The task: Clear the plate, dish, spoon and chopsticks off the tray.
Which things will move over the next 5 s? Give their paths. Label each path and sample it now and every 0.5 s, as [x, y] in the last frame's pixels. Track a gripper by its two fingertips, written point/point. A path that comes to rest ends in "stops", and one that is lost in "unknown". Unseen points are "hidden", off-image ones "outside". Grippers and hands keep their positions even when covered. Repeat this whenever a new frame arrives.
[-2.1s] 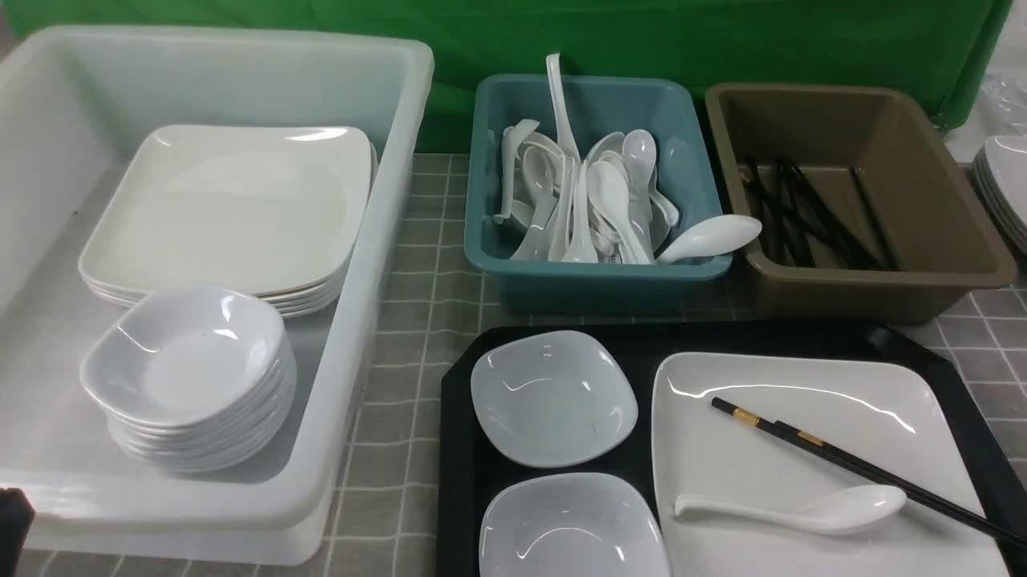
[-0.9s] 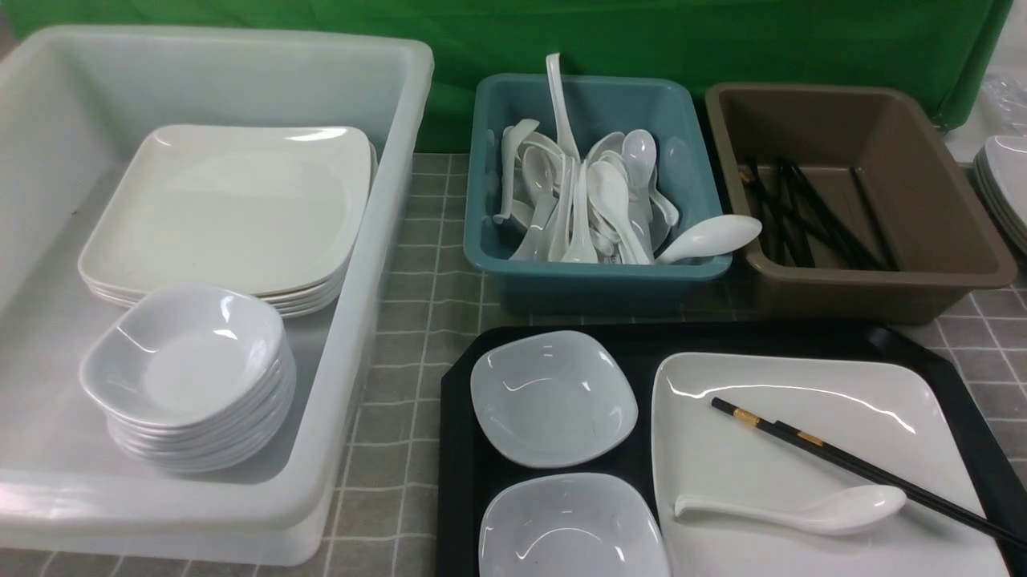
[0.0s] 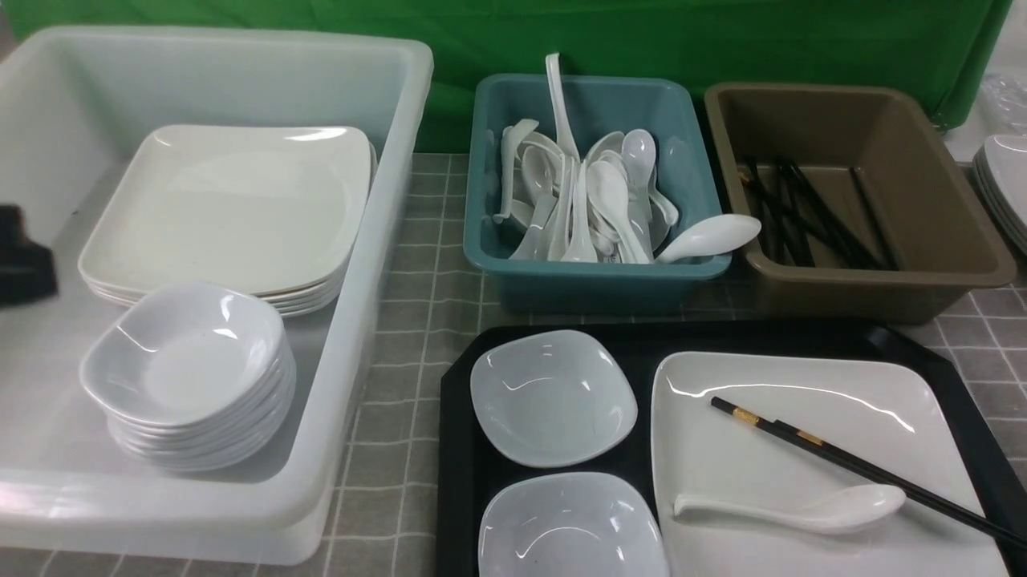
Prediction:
black chopsticks with gold bands: [868, 470] [868, 470] [870, 470] [872, 468] [875, 430] [881, 258] [866, 127] [823, 214] stops
white soup spoon: [801, 510] [801, 510] [801, 510] [800, 509] [799, 510] [800, 525] [798, 506] [801, 515] [801, 511] [796, 525] [730, 400]
robot's left gripper: [25, 262]/[26, 262] [306, 408]/[306, 408] [500, 490]/[500, 490] [529, 424]/[529, 424] [547, 371]/[547, 371] [582, 163]/[582, 163] [597, 157]/[597, 157] [542, 247]/[542, 247] [466, 399]/[466, 399] [449, 428]/[449, 428] [457, 390]/[458, 391]
robot's right gripper: outside [927, 398]/[930, 396] [798, 448]/[842, 421] [820, 454]/[834, 443] [810, 421]/[817, 416] [816, 162]/[825, 156] [832, 29]/[841, 25] [834, 102]/[879, 90] [788, 368]/[804, 355] [723, 533]/[747, 479] [659, 269]/[671, 254]

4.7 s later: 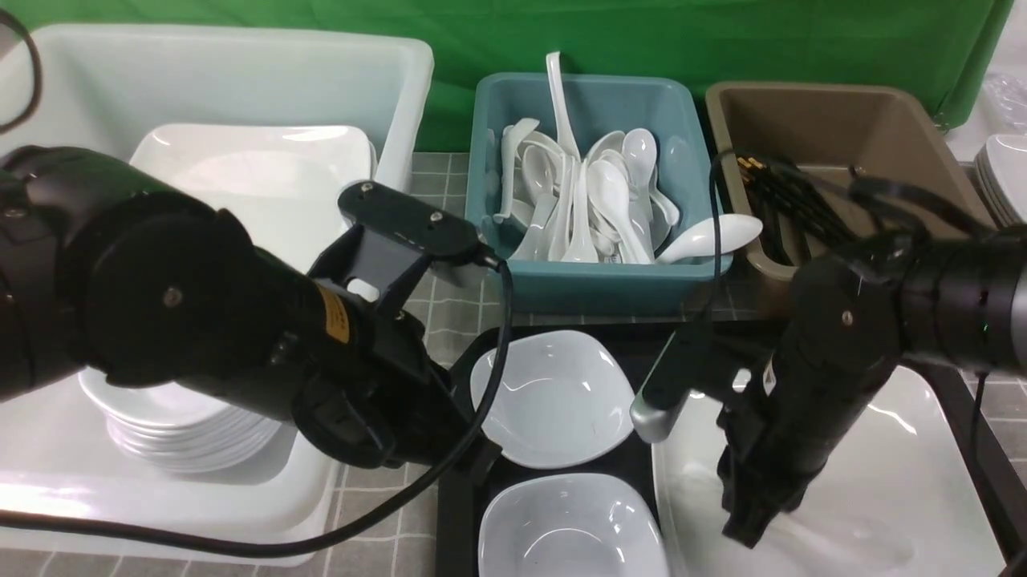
white soup spoon: [796, 523] [686, 318] [601, 212] [573, 237] stops
small white dish: [573, 542] [573, 542] [573, 542] [573, 542] [573, 542] [575, 547] [565, 497] [335, 387] [162, 319] [166, 345] [178, 351]
robot's left gripper: [448, 429]/[448, 429] [506, 231]/[506, 231] [438, 200]/[439, 200] [493, 470]/[493, 470] [503, 481]/[535, 509] [515, 521]/[532, 535] [517, 437]/[521, 440] [205, 242]/[210, 242] [77, 305]/[82, 303] outside/[44, 246] [501, 351]/[502, 351]
robot's right gripper: [736, 506]/[743, 491] [615, 76]/[632, 63] [602, 100]/[654, 67] [859, 340]/[862, 338] [887, 497]/[889, 494] [874, 481]/[877, 479] [841, 437]/[843, 435] [600, 237]/[602, 233] [367, 267]/[370, 263] [635, 206]/[637, 202] [995, 256]/[999, 254]

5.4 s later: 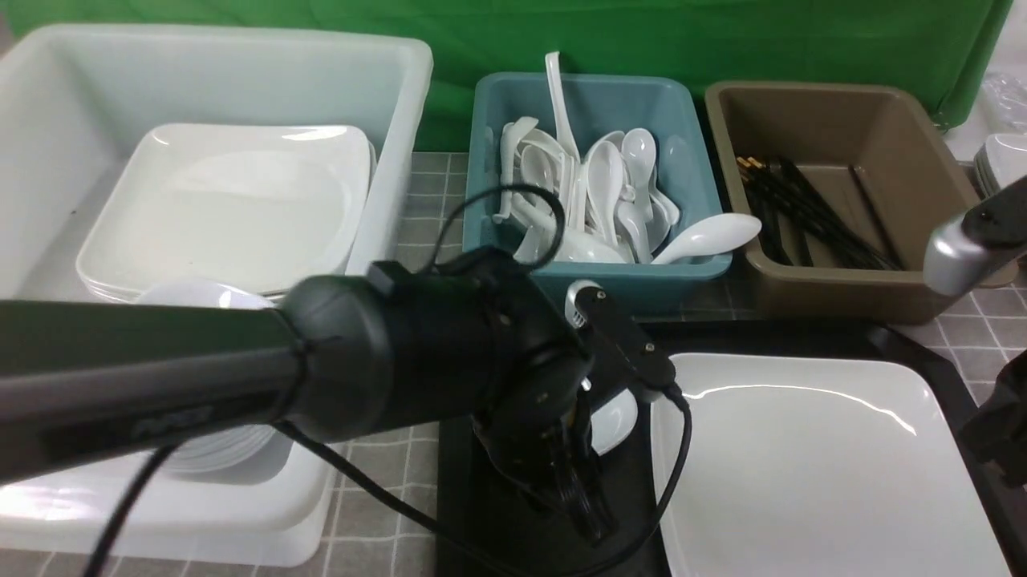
small white dish: [554, 399] [545, 383] [435, 305] [142, 267] [174, 340] [175, 344] [175, 346] hidden hidden [175, 346] [175, 346]
white square plate: [820, 479] [819, 480] [814, 481] [814, 481] [814, 481] [814, 481] [814, 481] [824, 485] [800, 463] [731, 325] [469, 199]
robot's left gripper: [541, 457]/[563, 487] [547, 448]/[567, 481] [546, 254]/[550, 256] [198, 247]/[202, 249] [203, 301]/[247, 316] [345, 195]/[398, 205] [644, 352]/[664, 358] [650, 378]/[708, 395] [688, 371]/[703, 374] [644, 178]/[648, 179] outside
robot's right gripper: [979, 438]/[982, 436] [953, 431]/[956, 429] [851, 291]/[854, 289] [520, 231]/[523, 229] [436, 225]/[438, 223] [815, 109]/[818, 107] outside outside outside outside outside

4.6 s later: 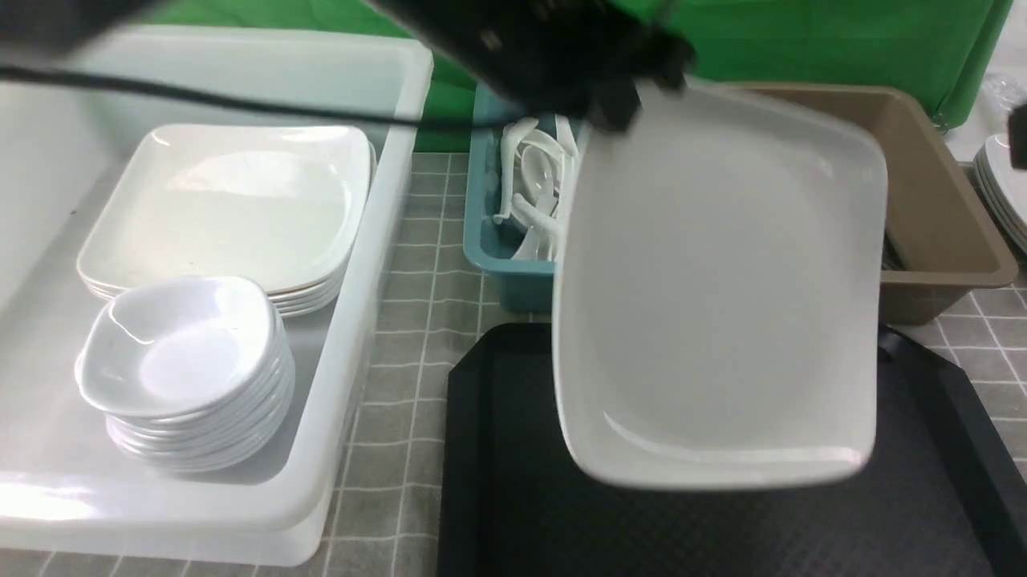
white square plate: [719, 287] [407, 176] [163, 99] [191, 151] [216, 191] [227, 204] stops
robot's left gripper: [618, 110]/[622, 110] outside outside [67, 180]/[79, 165] [4, 162]/[64, 120] [97, 63]/[120, 54] [289, 2]/[289, 2] [92, 388]/[92, 388] [53, 420]/[53, 420] [48, 416]/[48, 416] outside
robot's right gripper: [1025, 136]/outside outside [402, 18]/[405, 16] [378, 40]/[381, 38] [414, 27]/[418, 25] outside outside outside outside outside outside

